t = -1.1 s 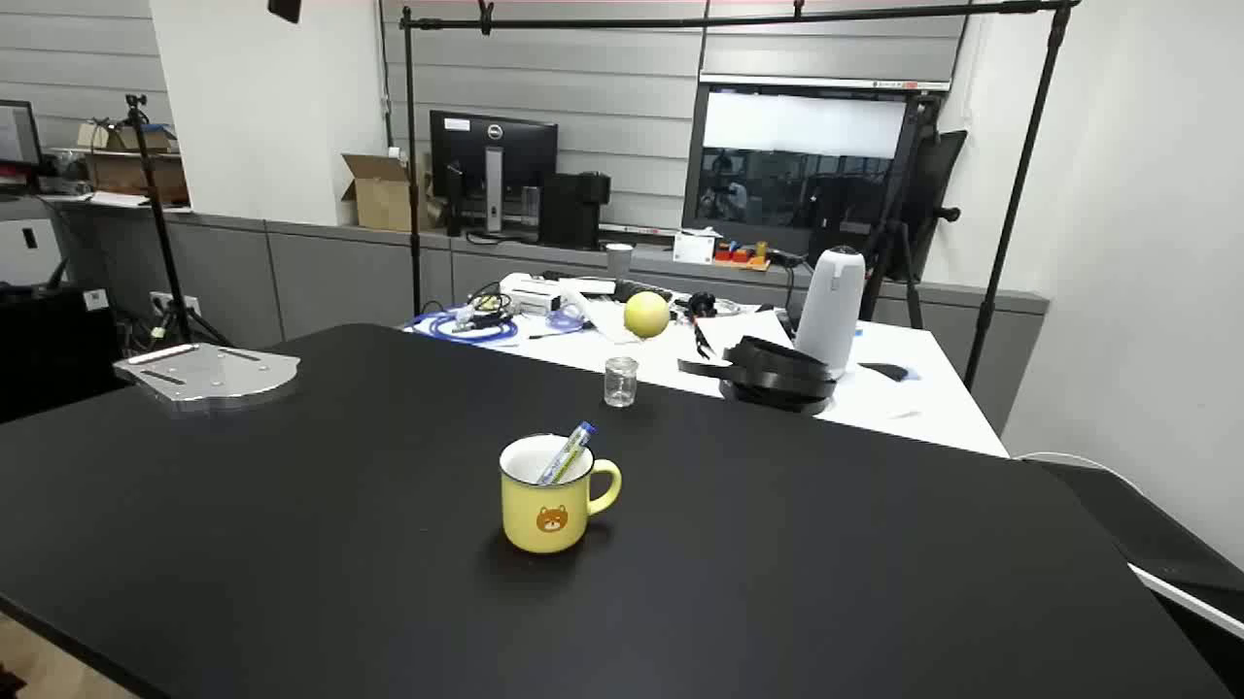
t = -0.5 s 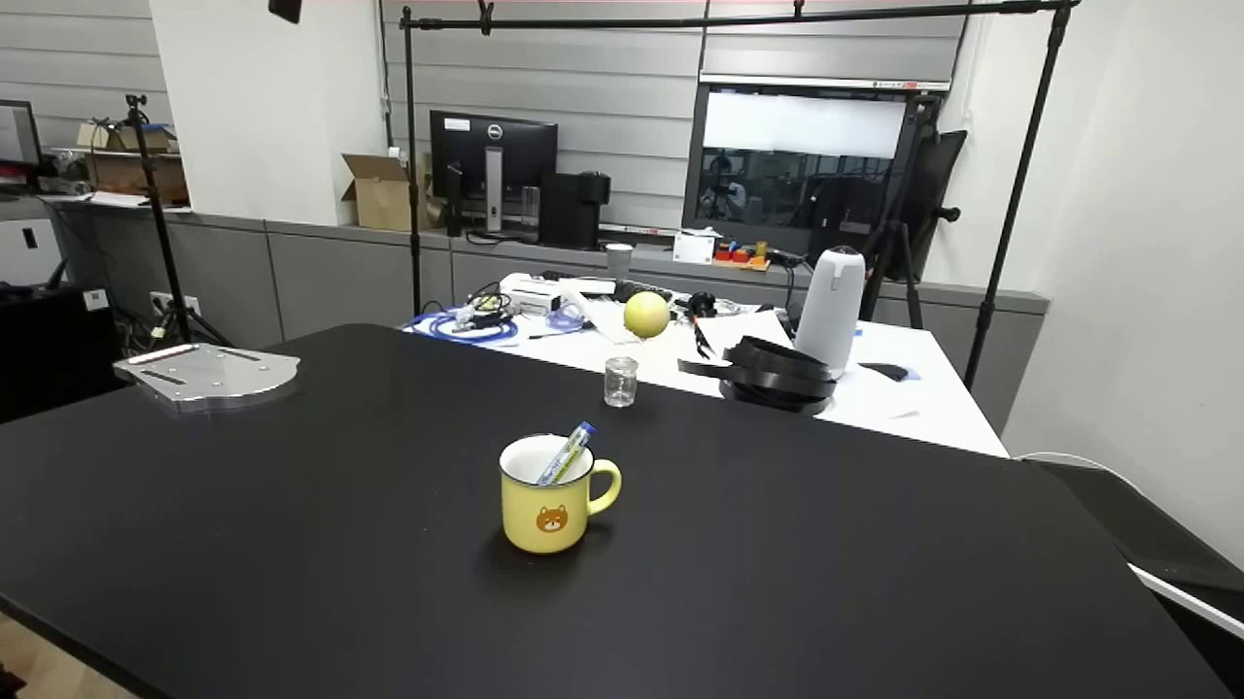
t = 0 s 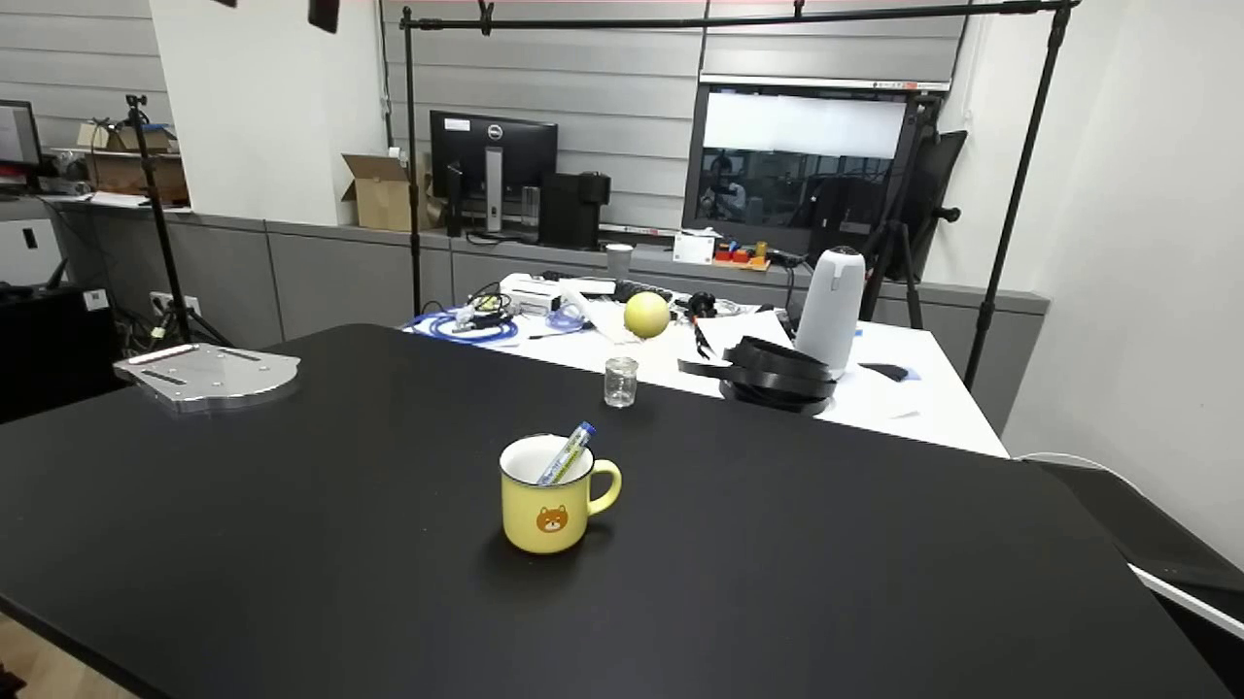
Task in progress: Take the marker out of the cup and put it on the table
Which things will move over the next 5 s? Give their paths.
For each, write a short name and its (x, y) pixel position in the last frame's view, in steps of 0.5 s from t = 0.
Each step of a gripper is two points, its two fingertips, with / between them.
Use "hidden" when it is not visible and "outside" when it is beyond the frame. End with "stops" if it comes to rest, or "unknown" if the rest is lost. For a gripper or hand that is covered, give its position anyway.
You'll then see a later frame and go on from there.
gripper: (322, 27)/(228, 3) (473, 138)/(393, 126) (517, 244)/(444, 227) (527, 255)/(455, 238) (585, 333)/(517, 310) (609, 396)/(547, 369) (603, 413)/(549, 384) (591, 437)/(545, 407) (578, 448)/(559, 433) (581, 443)/(577, 439) (592, 449)/(567, 427)

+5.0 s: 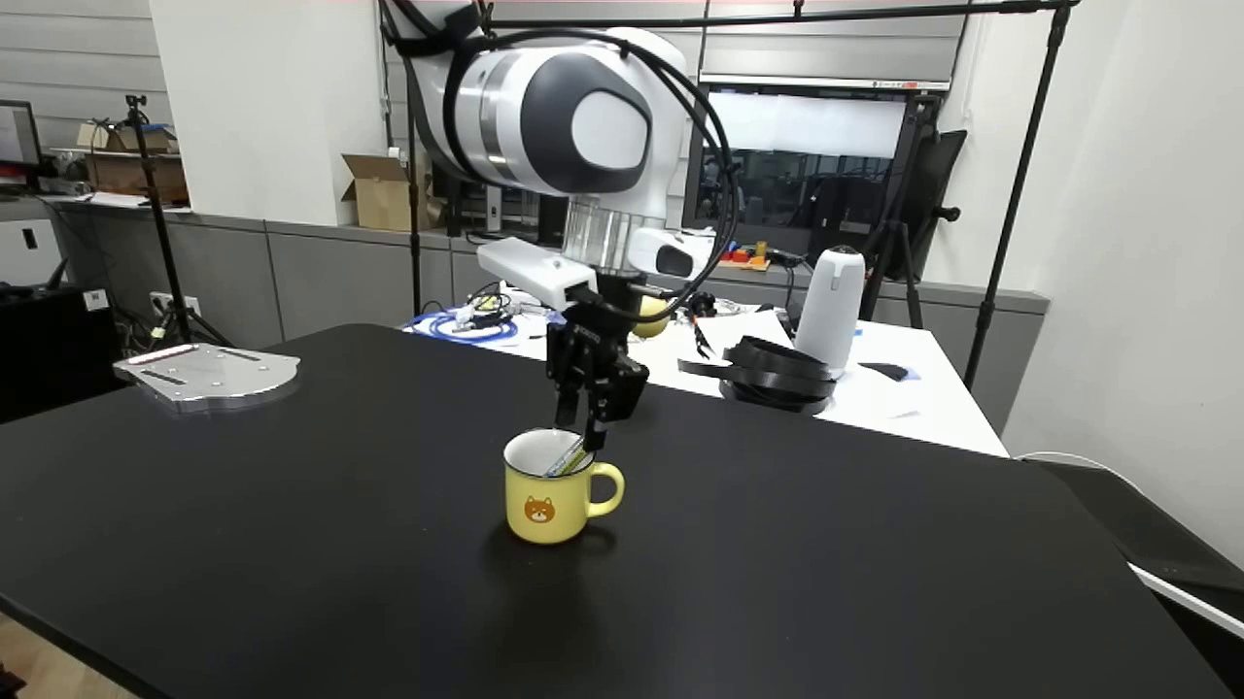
blue-capped marker: (554, 470) (556, 470) (556, 471) (557, 477) (548, 440) (534, 381) (519, 346) (503, 375) (488, 404) (476, 428) (465, 450)
gripper: (592, 449)/(567, 427) (608, 449)/(562, 411) (601, 459)/(574, 435) (596, 457)/(585, 446) (599, 439)/(587, 429) (587, 342)/(575, 334) (563, 309)/(550, 301) (562, 349)/(549, 341) (527, 380)/(514, 373) (505, 406)/(490, 400) (505, 423)/(489, 417)

